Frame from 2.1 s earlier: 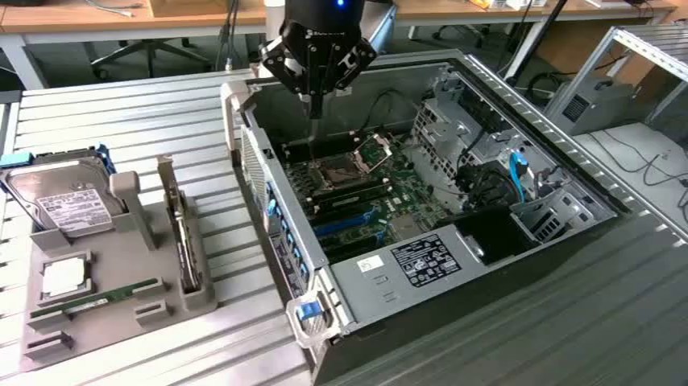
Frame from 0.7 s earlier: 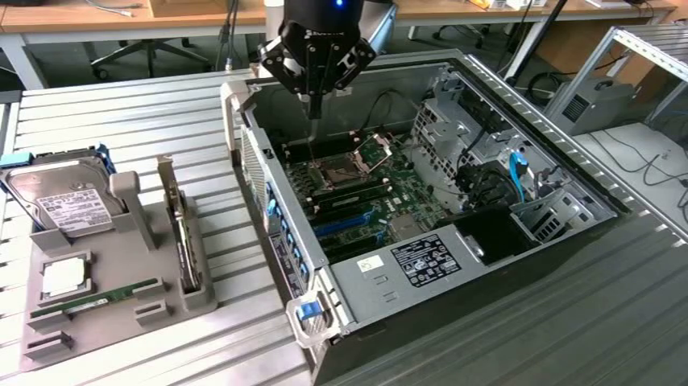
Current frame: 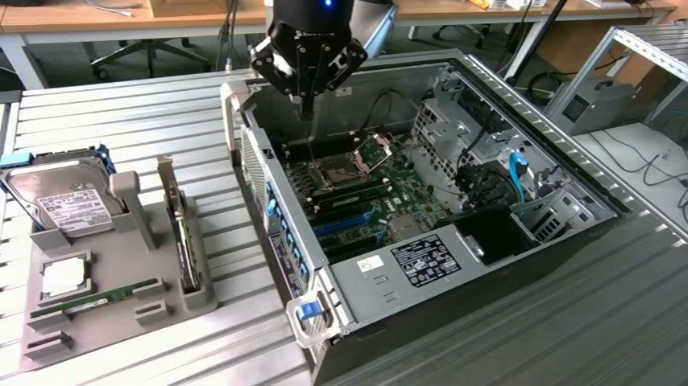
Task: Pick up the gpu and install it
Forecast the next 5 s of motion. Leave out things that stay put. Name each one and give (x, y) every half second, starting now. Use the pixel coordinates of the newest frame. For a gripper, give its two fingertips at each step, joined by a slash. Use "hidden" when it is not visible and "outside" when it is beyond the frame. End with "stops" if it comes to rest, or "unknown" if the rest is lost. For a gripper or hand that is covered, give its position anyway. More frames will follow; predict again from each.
gripper: (306, 112)/(305, 112) (297, 114)/(297, 114) (288, 115)/(287, 115) (280, 117)/(279, 117) (272, 118)/(272, 118) (265, 119)/(265, 119) (258, 120)/(257, 120) (250, 122)/(250, 122) (239, 123)/(239, 123) (218, 127)/(218, 127) (207, 129)/(206, 129)

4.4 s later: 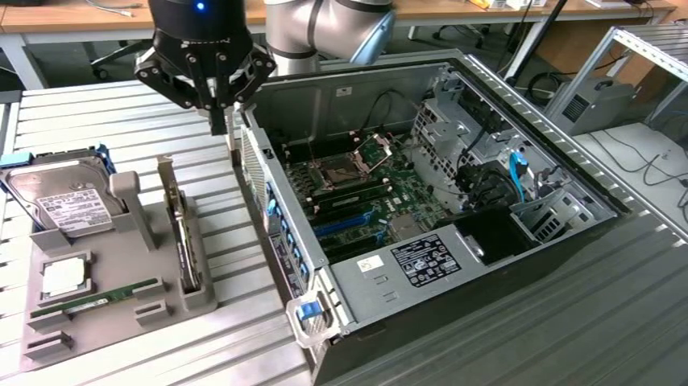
gripper: (223, 126)/(222, 126) (209, 128)/(209, 129) (197, 131)/(196, 131) (185, 133)/(184, 133) (176, 134)/(176, 134) (168, 135)/(168, 136) (160, 137)/(160, 137) (155, 138)/(154, 138) (154, 139)/(154, 139) (154, 145)/(154, 145) (154, 151)/(153, 151)

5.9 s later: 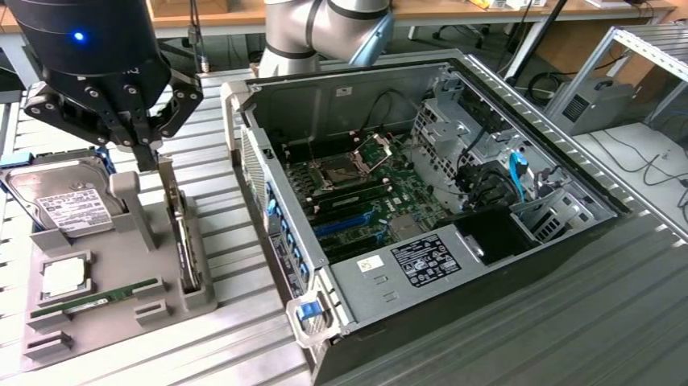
gripper: (151, 162)/(150, 162) (150, 164)/(149, 164) (150, 164)/(149, 164) (150, 164)/(149, 164) (157, 163)/(142, 165) (166, 161)/(133, 166) (168, 161)/(132, 166) (169, 165)/(133, 171) (170, 170)/(136, 175) (172, 173)/(137, 179) (172, 176)/(138, 181)

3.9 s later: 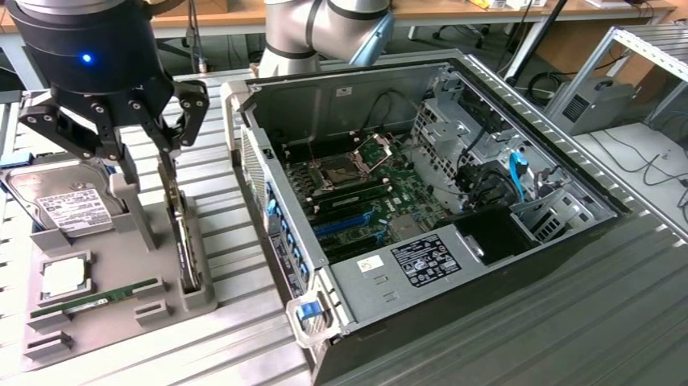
gripper: (170, 169)/(135, 175) (171, 173)/(137, 178) (172, 175)/(138, 181) (173, 177)/(139, 183) (173, 179)/(139, 185) (173, 182)/(139, 187) (173, 183)/(140, 189) (174, 188)/(141, 193) (175, 192)/(143, 198) (176, 195)/(144, 201) (177, 198)/(146, 203)

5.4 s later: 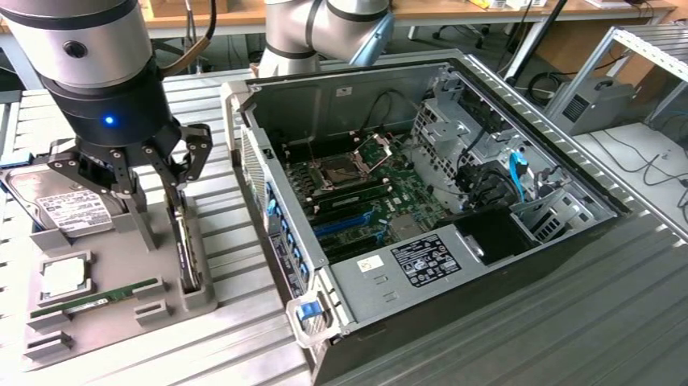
gripper: (177, 198)/(146, 204) (177, 198)/(146, 204) (179, 198)/(148, 203) (181, 197)/(150, 203) (181, 197)/(150, 203) (182, 200)/(151, 205) (183, 202)/(152, 208) (184, 206)/(154, 212) (185, 209)/(155, 215) (186, 212)/(156, 218) (187, 215)/(157, 221)

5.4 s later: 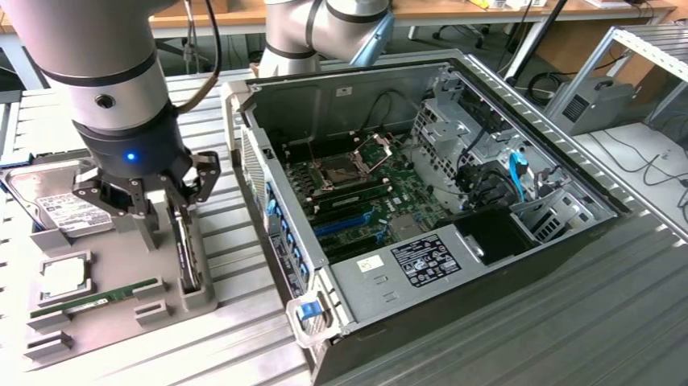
gripper: (187, 216)/(158, 222) (188, 219)/(159, 224) (188, 219)/(159, 225) (189, 219)/(160, 225) (189, 220)/(161, 226) (190, 222)/(161, 227) (191, 223)/(163, 229) (193, 226)/(164, 232) (193, 228)/(165, 234) stops

